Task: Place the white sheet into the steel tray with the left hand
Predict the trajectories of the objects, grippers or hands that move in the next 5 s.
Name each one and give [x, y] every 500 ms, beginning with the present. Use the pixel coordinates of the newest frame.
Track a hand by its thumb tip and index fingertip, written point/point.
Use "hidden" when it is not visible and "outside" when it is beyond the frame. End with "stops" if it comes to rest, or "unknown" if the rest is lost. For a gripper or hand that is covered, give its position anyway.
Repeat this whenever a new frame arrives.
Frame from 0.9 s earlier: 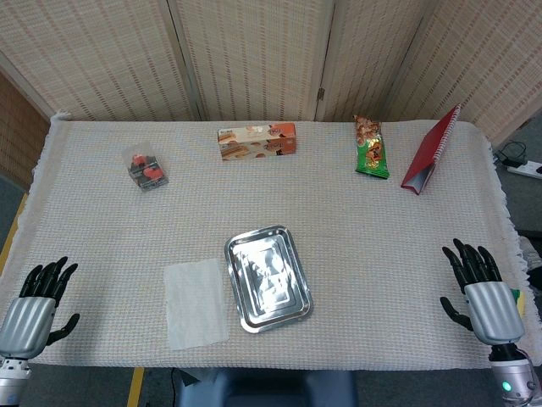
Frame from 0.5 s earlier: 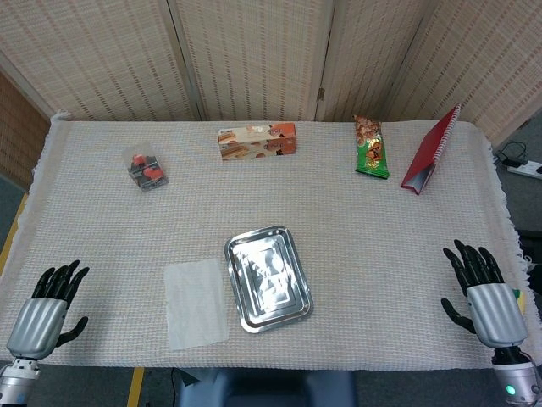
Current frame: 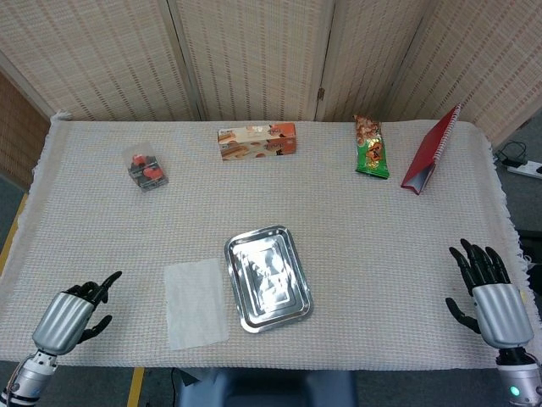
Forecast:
white sheet: [196, 304] [196, 304] [196, 304] [196, 304] [196, 304] [196, 304] [197, 303] [196, 300] [189, 284] [201, 277] [240, 282]
left robot hand: [110, 316]/[120, 272] [126, 323]/[134, 301] [143, 324]/[151, 310] [153, 319]/[162, 305] [162, 317]/[172, 301] [171, 316]/[179, 302] [174, 314]/[179, 306] [173, 310]/[175, 305] [165, 293]/[168, 287] [175, 289]/[178, 282] [218, 291]/[222, 286]
right robot hand: [446, 298]/[450, 248] [447, 296]/[450, 246] [450, 293]/[456, 242] [453, 292]/[459, 240] [454, 292]/[461, 240] [458, 292]/[467, 240] [461, 293]/[471, 240] [460, 294]/[469, 241] [458, 296]/[467, 243] [461, 298]/[473, 244] [483, 298]/[501, 242]

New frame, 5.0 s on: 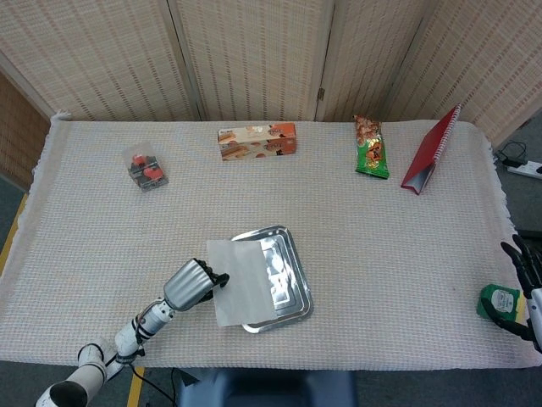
white sheet: [240, 282] [251, 279] [260, 279] [266, 280] [267, 281] [266, 283] [266, 283] [267, 283] [266, 284] [268, 280] [268, 280]
left robot hand: [218, 291]/[222, 286] [232, 288]/[238, 280] [243, 288]/[251, 278] [247, 291]/[258, 280] [247, 291]/[269, 266] [248, 296]/[275, 266] [250, 301]/[281, 270] [253, 302]/[286, 271] [254, 304]/[288, 273] [256, 299]/[290, 268] [246, 300]/[279, 268]
right robot hand: [483, 298]/[501, 242] [487, 301]/[508, 244] [489, 303]/[510, 245] [491, 304]/[514, 246] [491, 306]/[514, 249] [489, 308]/[512, 250] [487, 310]/[510, 252] [487, 312]/[509, 254] [486, 315]/[508, 256] [489, 315]/[513, 255] [486, 317]/[508, 259]

